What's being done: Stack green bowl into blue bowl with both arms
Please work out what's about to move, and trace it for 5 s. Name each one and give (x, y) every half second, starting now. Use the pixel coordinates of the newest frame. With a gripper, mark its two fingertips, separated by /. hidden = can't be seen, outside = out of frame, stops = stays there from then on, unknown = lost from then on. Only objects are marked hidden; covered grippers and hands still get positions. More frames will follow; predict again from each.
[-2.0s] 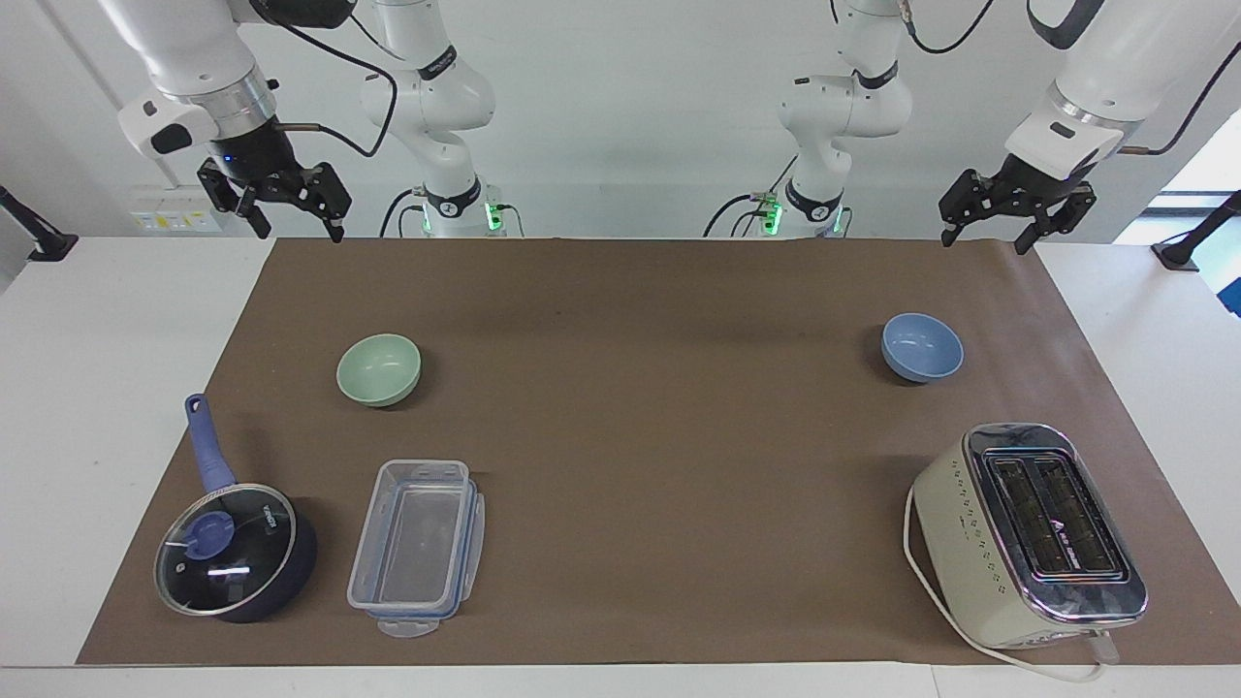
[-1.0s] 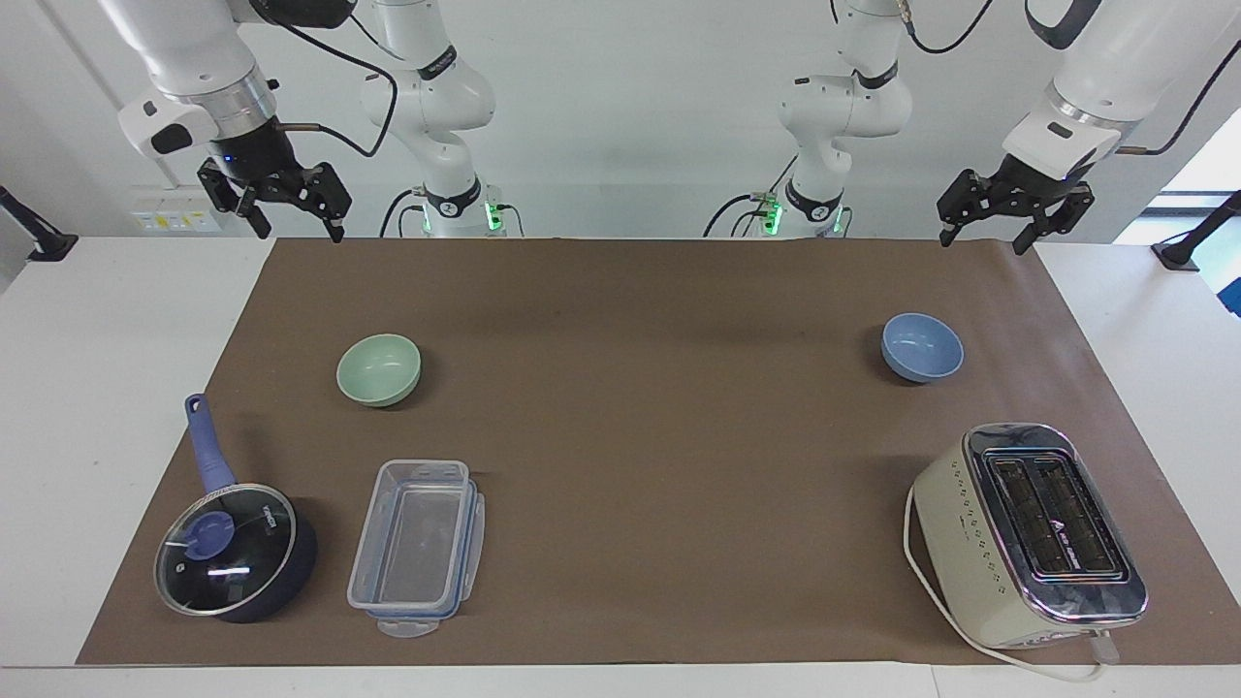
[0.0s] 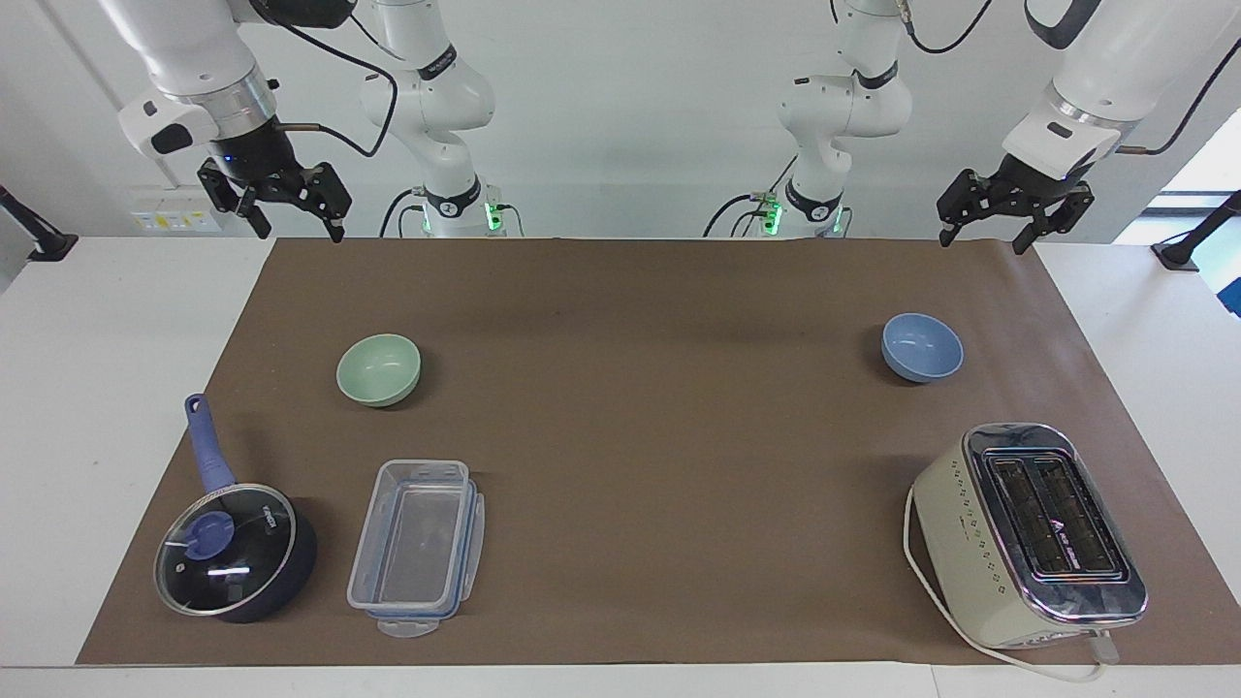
robot's left gripper: (949, 242)/(1018, 248) (949, 242)/(1017, 248) (949, 242)/(1017, 248) (949, 242)/(1017, 248) (949, 242)/(1017, 248) (948, 243)/(1016, 249) (964, 274)/(1027, 277) (987, 299)/(1047, 300) (969, 328)/(1025, 330) (939, 347)/(990, 353) (938, 358)/(985, 364)

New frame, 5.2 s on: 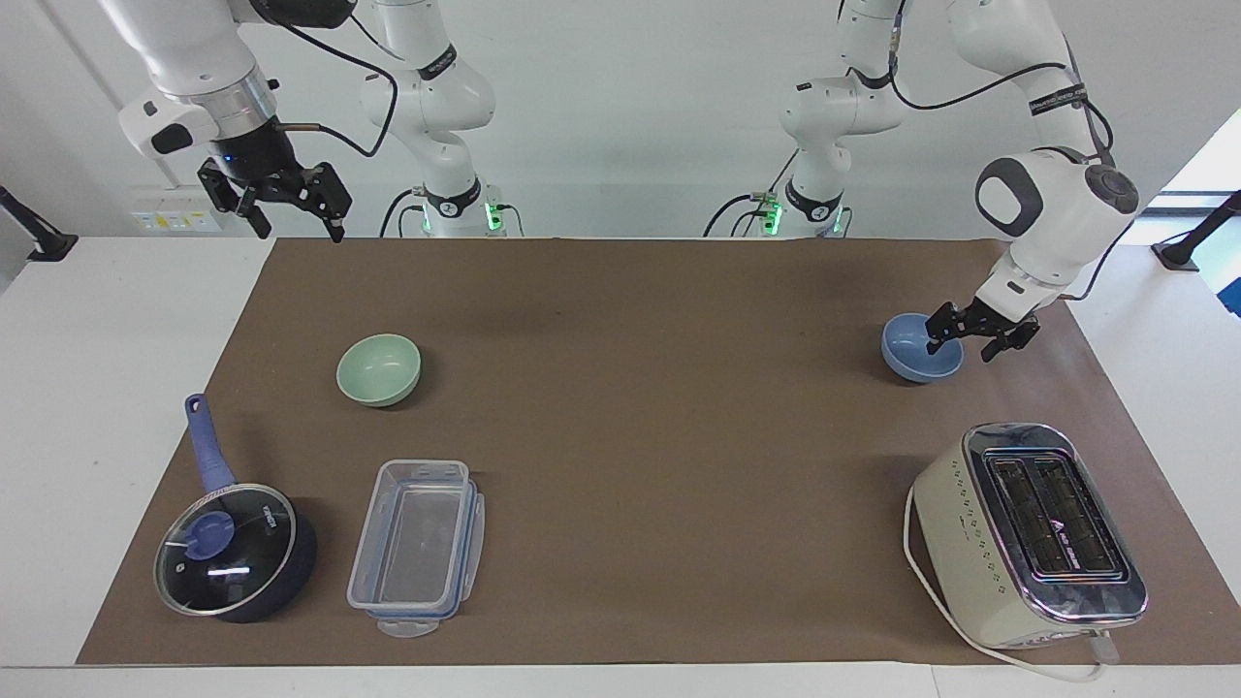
blue bowl: (921, 347) (919, 347) (911, 348) (894, 350) (831, 355) (708, 364) (676, 360) (663, 358) stops
robot's left gripper: (940, 358)/(984, 364) (941, 362)/(960, 364) (955, 363)/(957, 363) (921, 360)/(923, 361) (816, 370)/(818, 371) (739, 375)/(741, 375) (706, 370)/(708, 371) (694, 368)/(696, 369) (678, 368)/(705, 372) (691, 361)/(740, 367) (789, 331)/(845, 340)

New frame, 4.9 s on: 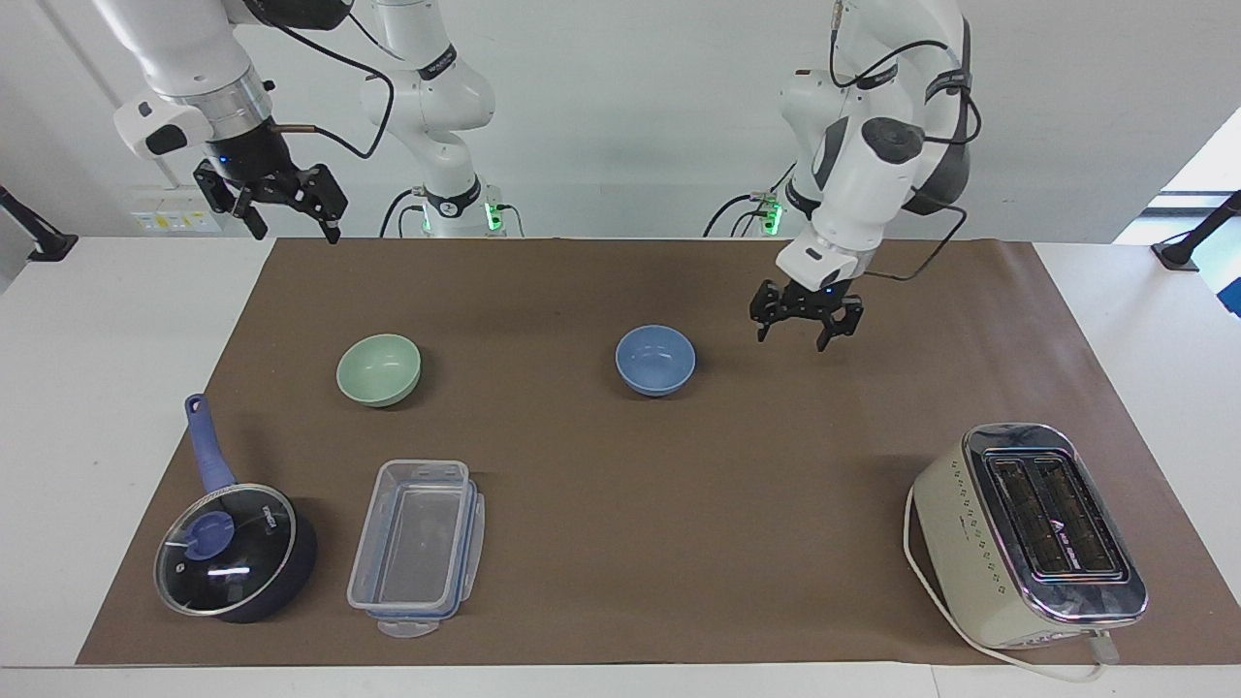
green bowl: (378, 370) (378, 370) (378, 370) (378, 370) (375, 366) (372, 356) (447, 339) (566, 327) (621, 322) (650, 328) (659, 337)
robot's left gripper: (758, 342)/(813, 350) (889, 296)/(956, 308) (943, 290)/(1017, 301) (952, 280)/(1025, 289) (967, 271)/(1038, 278) stops
robot's right gripper: (264, 235)/(333, 239) (285, 315)/(348, 314) (305, 375)/(360, 373) (307, 374)/(360, 369) (332, 375)/(348, 374) (327, 360)/(329, 360) (401, 347)/(404, 346) (522, 330)/(524, 330) (579, 324)/(581, 324) (603, 327)/(606, 327) (618, 342)/(620, 342)

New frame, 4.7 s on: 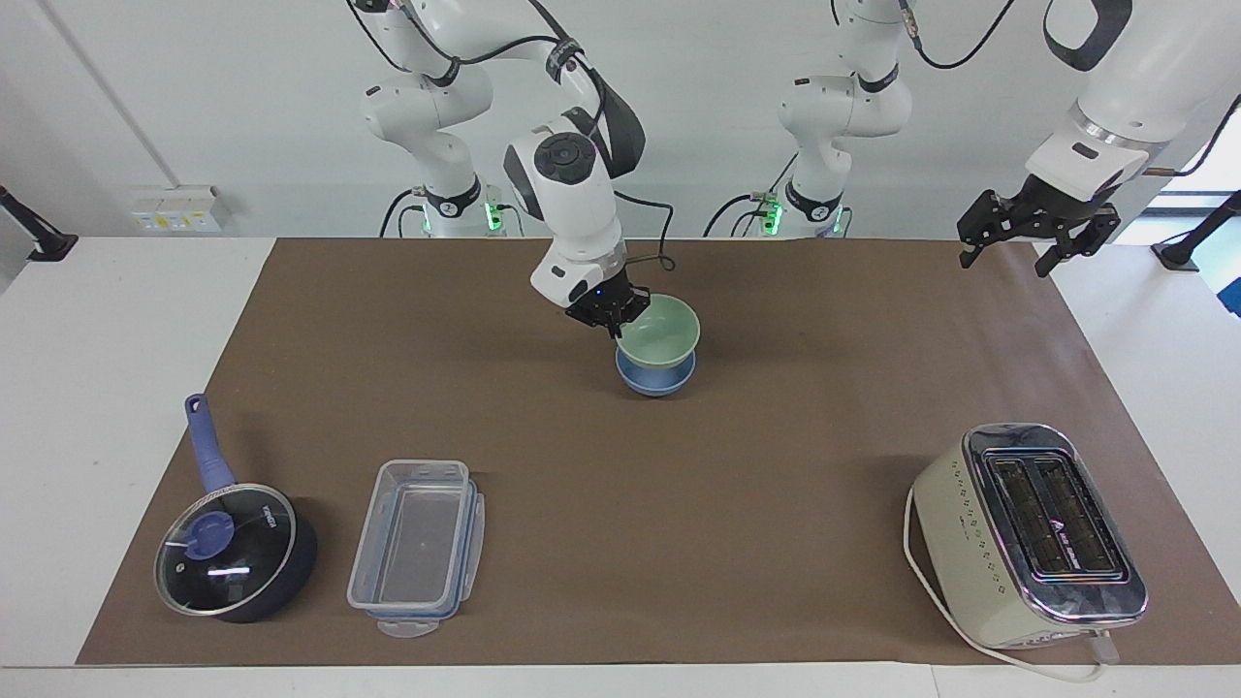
robot's right gripper: (616, 336)/(618, 336) (621, 345)/(623, 345) (620, 349)/(622, 349) (617, 354)/(620, 353) (617, 354)/(619, 354) (611, 354)/(624, 353) (559, 355)/(614, 352) (443, 334)/(504, 340) (344, 251)/(409, 261) (275, 221)/(344, 226) (278, 224)/(346, 228)

